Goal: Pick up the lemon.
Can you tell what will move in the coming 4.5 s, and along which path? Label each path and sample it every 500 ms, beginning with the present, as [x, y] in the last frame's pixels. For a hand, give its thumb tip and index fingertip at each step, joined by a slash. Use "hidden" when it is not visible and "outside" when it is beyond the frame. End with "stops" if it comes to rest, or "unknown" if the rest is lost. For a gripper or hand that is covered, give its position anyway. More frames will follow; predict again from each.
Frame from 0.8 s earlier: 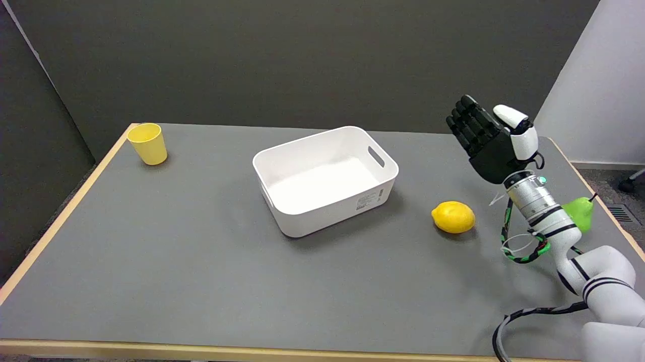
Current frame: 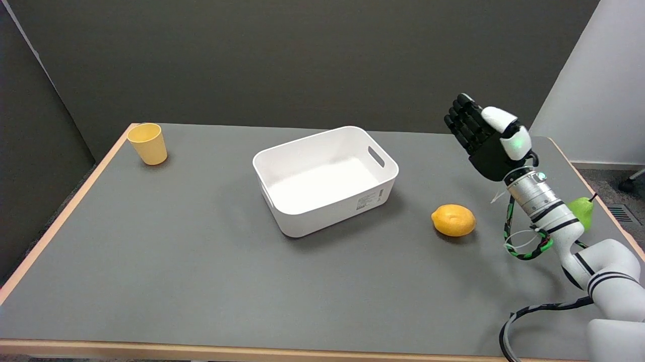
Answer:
yellow lemon: [453, 219] [453, 219] [453, 219] [453, 219] [453, 219] [453, 219] [453, 219] [453, 219] [453, 219] [444, 231]
five-fingered robot hand: [484, 112]/[463, 96] [472, 136]/[466, 111] [460, 160]/[470, 126] [456, 177]/[478, 140] [449, 169]/[473, 130] [437, 191]/[452, 145] [441, 209]/[450, 164] [448, 221]/[451, 179] [445, 229]/[446, 190] [435, 251]/[439, 211]

